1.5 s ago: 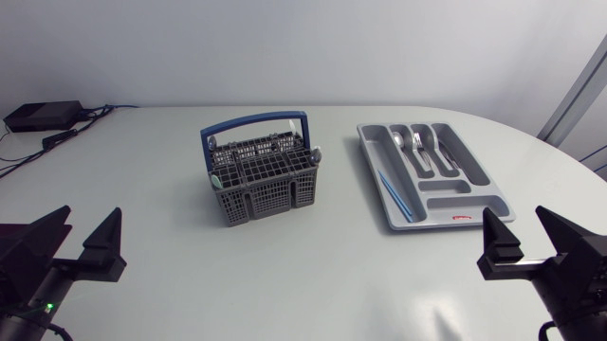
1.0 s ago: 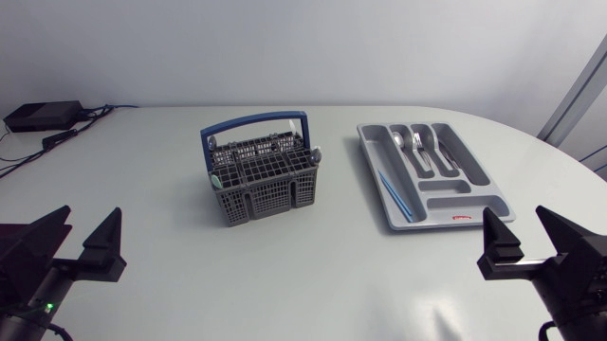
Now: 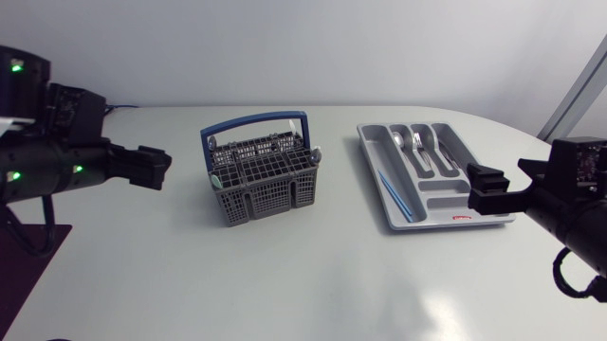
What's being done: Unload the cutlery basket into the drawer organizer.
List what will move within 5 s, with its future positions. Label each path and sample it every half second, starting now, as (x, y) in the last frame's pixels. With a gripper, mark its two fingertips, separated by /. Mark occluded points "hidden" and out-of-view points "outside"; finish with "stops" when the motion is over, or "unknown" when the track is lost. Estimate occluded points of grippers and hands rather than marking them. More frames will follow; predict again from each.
robot's left gripper: (128, 158)/(176, 170) (171, 155)/(206, 186) (210, 157)/(215, 202) (216, 159)/(205, 193) (220, 177)/(212, 191) (213, 183)/(208, 190) (213, 184)/(210, 188) (210, 181)/(207, 185) (194, 183)/(191, 187) (180, 187)/(176, 192) (210, 184)/(195, 203)
robot's right gripper: (464, 168)/(518, 165) (447, 181)/(497, 177) (426, 204)/(468, 183) (412, 215)/(446, 188) (404, 212)/(437, 186) (404, 212)/(437, 185) (404, 216)/(437, 189) (404, 215)/(437, 188) (404, 213)/(438, 184) (405, 219)/(439, 187) (406, 230)/(441, 198)

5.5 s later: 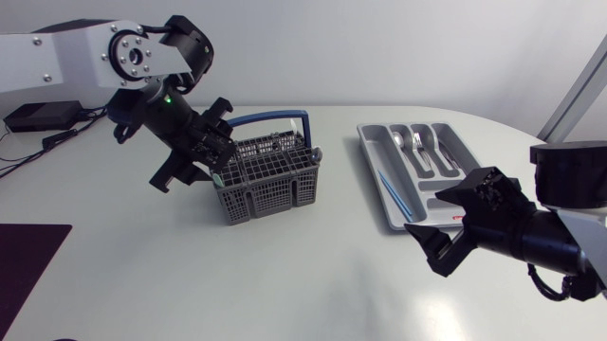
mint green plastic spoon: (224, 194) (224, 194) (224, 194) (224, 194) (222, 192) (218, 189) (213, 185) (218, 182) (236, 181) (254, 180) (304, 220)
robot's left gripper: (226, 166)/(209, 186) (219, 178)/(210, 187) (212, 184)/(210, 186) (210, 187)/(210, 187) (204, 188)/(204, 188) (196, 182)/(196, 182) (191, 183)/(191, 183) (183, 178)/(182, 178) (173, 170)/(173, 171) (228, 187)/(227, 187) (276, 227)/(276, 227)
robot's right gripper: (402, 229)/(436, 197) (398, 230)/(430, 198) (397, 230)/(430, 198) (397, 232)/(429, 200) (397, 231)/(430, 198) (397, 232)/(430, 199) (398, 231)/(430, 199) (396, 232)/(428, 199) (394, 233)/(426, 198) (373, 253)/(400, 209) (340, 263)/(357, 217)

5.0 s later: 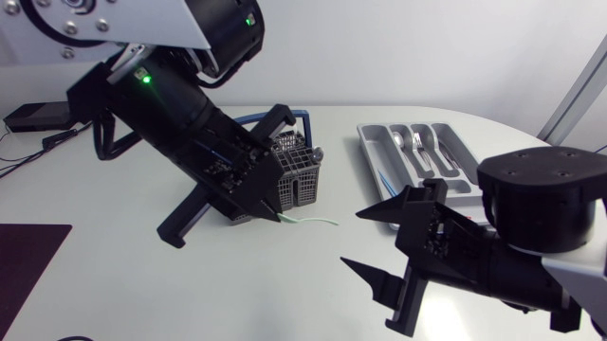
mint green plastic spoon: (304, 220) (318, 239) (330, 232) (341, 239) (390, 224) (447, 203) (467, 204) (473, 203) (471, 207) (468, 213) (467, 218)
robot's left gripper: (276, 227)/(276, 227) (292, 245)/(292, 245) (300, 239)/(299, 239) (309, 217)/(292, 237) (315, 157)/(293, 200) (325, 146)/(306, 186) (326, 147)/(308, 185) (325, 146)/(307, 185) (321, 146)/(304, 186) (300, 150)/(285, 192) (284, 153)/(269, 197)
robot's right gripper: (340, 263)/(357, 217) (321, 248)/(330, 218) (318, 235)/(321, 224) (325, 237)/(325, 236) (383, 215)/(383, 215) (441, 193)/(441, 193) (458, 207)/(458, 207) (465, 204)/(465, 204) (464, 198)/(464, 198) (457, 217)/(469, 192) (456, 221)/(467, 187)

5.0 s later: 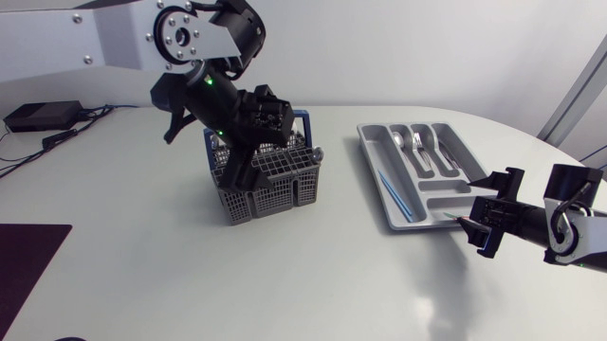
gray cutlery basket with blue handle: (265, 173) (265, 173) (265, 173) (263, 173) (261, 172) (264, 180) (268, 190) (269, 195) (270, 201) (271, 199) (273, 197)
small metal spoon: (313, 172) (313, 172) (313, 172) (312, 172) (310, 172) (313, 189) (315, 207) (316, 215) (317, 222) (320, 219) (323, 213)
small metal spoon: (221, 159) hidden hidden hidden (218, 158) (227, 160) (236, 162) (237, 167) stops
white plastic spoon: (294, 143) (294, 143) (294, 143) (293, 143) (292, 143) (302, 155) (312, 168) (314, 170) stops
robot's left gripper: (284, 153)/(269, 197) (279, 159)/(263, 205) (231, 166)/(226, 212) (194, 178)/(198, 190) (205, 179)/(208, 186) (209, 179)/(212, 185) (213, 187)/(216, 194) (227, 209)/(230, 216) (219, 193)/(224, 205) (221, 192)/(226, 206) (227, 194)/(231, 209)
robot's right gripper: (456, 221)/(467, 187) (461, 205)/(467, 169) (405, 189)/(419, 154) (346, 172)/(348, 168) (318, 165)/(319, 164) (312, 189)/(312, 188) (323, 206)/(324, 205) (328, 217)/(328, 216) (344, 195)/(347, 188) (329, 181)/(331, 178) (326, 177)/(327, 175)

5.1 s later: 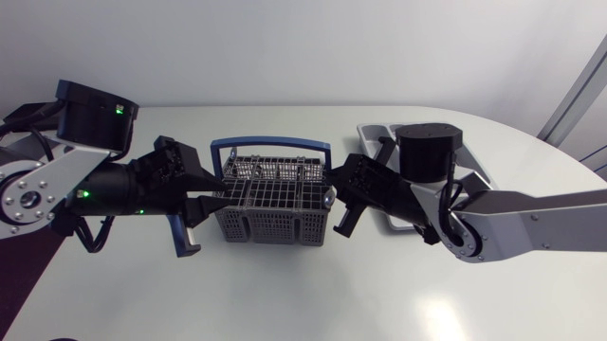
small metal spoon: (323, 212) (322, 214) (322, 214) (322, 214) (322, 214) (323, 211) (327, 204) (332, 196) (360, 190) (403, 187) (439, 193)
robot's left gripper: (229, 196)/(233, 211) (233, 193)/(240, 220) (236, 191)/(245, 235) (235, 189)/(245, 234) (234, 186)/(244, 231) (233, 184)/(244, 229) (234, 187)/(244, 233) (235, 190)/(245, 236) stops
robot's right gripper: (327, 176)/(328, 174) (346, 176)/(359, 161) (332, 189)/(349, 181) (325, 196)/(339, 191) (321, 203)/(327, 201) (323, 201)/(323, 200) (327, 188)/(327, 188) (337, 182)/(337, 182) (352, 174)/(352, 174) (402, 165)/(402, 165) (459, 189)/(459, 189)

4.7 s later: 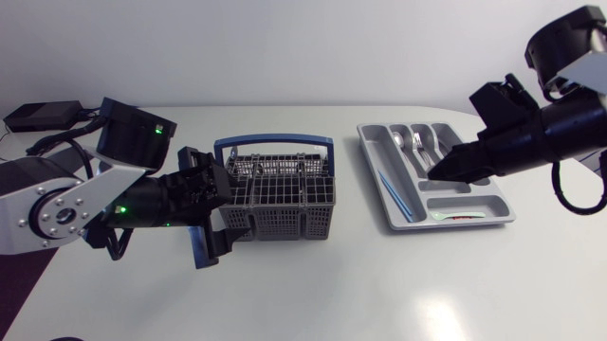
small metal spoon: (425, 186) (449, 197) (469, 208) (469, 216) stops
small metal spoon: (238, 170) (238, 170) (238, 170) (238, 170) (238, 170) (238, 170) (249, 168) (279, 164) (285, 163) (303, 168) (309, 170)
white plastic spoon: (318, 168) (318, 168) (318, 168) (318, 168) (318, 168) (318, 170) (322, 188) (326, 210) (326, 214) (315, 229) (312, 234)
robot's left gripper: (239, 192)/(248, 239) (237, 192)/(247, 240) (234, 192)/(244, 240) (212, 197)/(224, 244) (213, 233)/(216, 249) (225, 240)/(226, 248) (220, 225)/(222, 231) (234, 195)/(236, 201) (224, 189)/(227, 195) (239, 173)/(242, 178) (228, 177)/(231, 183)
robot's right gripper: (429, 179)/(429, 179) (463, 197)/(463, 197) (455, 209)/(465, 207) (402, 178)/(427, 166) (356, 158)/(359, 157) (327, 142)/(327, 142) (318, 168)/(318, 168) (324, 177)/(324, 177) (354, 203)/(354, 203) (325, 223)/(325, 223) (343, 198)/(343, 198)

